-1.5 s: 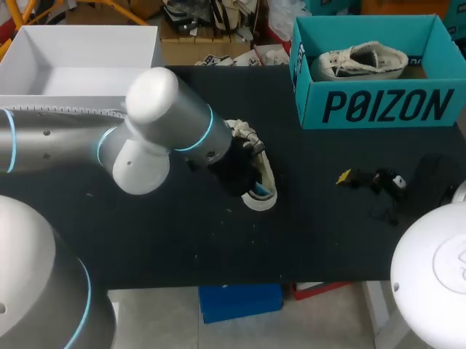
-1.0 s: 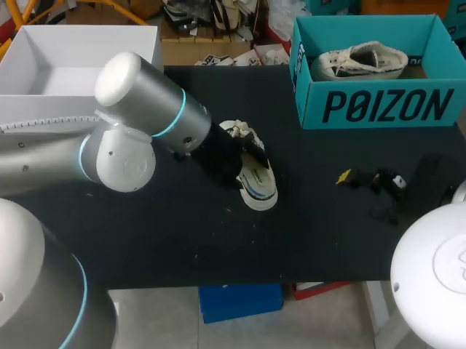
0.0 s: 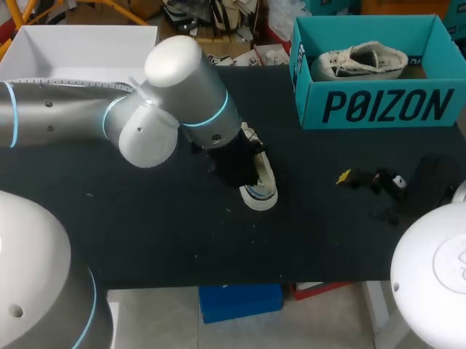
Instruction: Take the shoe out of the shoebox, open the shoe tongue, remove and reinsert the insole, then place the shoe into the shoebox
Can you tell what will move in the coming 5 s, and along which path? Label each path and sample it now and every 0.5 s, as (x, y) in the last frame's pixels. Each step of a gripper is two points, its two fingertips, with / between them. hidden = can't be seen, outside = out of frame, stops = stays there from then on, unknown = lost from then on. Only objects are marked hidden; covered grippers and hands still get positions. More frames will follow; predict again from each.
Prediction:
robot's left gripper: (257, 183)/(257, 183) (255, 190)/(255, 190) (261, 191)/(261, 191) (263, 170)/(263, 170) (231, 138)/(231, 138) (241, 137)/(241, 137) (247, 150)/(247, 150) (252, 161)/(252, 161) (237, 145)/(232, 148) (238, 138)/(209, 148) (239, 154)/(219, 159)

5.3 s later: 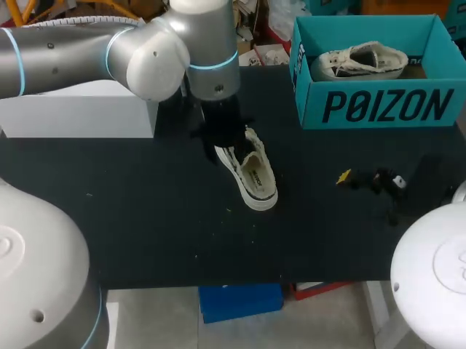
white canvas shoe: (247, 165) (247, 165) (247, 165) (250, 152) (254, 136) (258, 119) (234, 84) (191, 56) (122, 45) (75, 47) (63, 54)
blue-edged insole: (247, 166) (247, 166) (247, 166) (250, 153) (255, 137) (259, 121) (236, 86) (221, 65) hidden hidden hidden
robot's left gripper: (239, 158)/(220, 163) (238, 165)/(220, 170) (240, 170)/(224, 175) (236, 173)/(235, 173) (240, 158)/(239, 158) (245, 123)/(244, 123) (240, 87)/(239, 88) (183, 58)/(182, 59) (114, 53)/(113, 54) (64, 57)/(64, 58) (61, 62)/(60, 63)

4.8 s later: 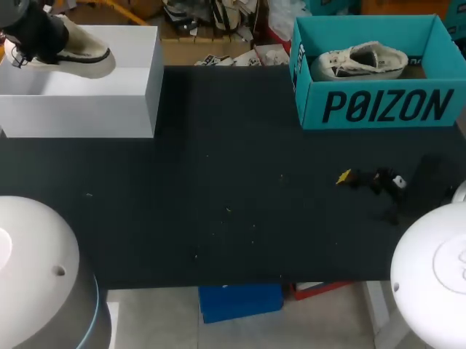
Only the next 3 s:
white canvas shoe: (60, 50) (66, 61) (72, 71) (77, 80) (80, 89) (79, 98) (79, 98)
robot's left gripper: (58, 60)/(57, 61) (63, 67)/(62, 68) (73, 80)/(73, 80) (80, 91)/(79, 91) (80, 95)/(80, 95) (85, 88)/(78, 99) (83, 71)/(76, 82)

